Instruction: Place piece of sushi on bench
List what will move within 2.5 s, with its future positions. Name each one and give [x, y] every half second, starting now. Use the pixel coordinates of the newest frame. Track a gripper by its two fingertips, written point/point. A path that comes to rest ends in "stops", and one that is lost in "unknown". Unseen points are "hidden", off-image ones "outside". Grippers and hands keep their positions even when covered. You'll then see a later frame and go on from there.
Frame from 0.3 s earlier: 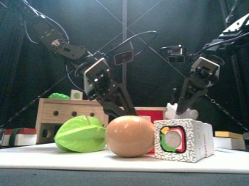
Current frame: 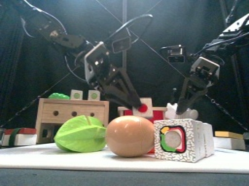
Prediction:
white sushi cube with red dot: [142, 108] [116, 85] [94, 75] [81, 84] [77, 90] [77, 90]
robot's left gripper: [123, 90]/[122, 84] [102, 67]/[102, 62] [83, 74]/[85, 70] [74, 84]/[76, 82] [72, 86]/[75, 84] [72, 86]/[75, 84]

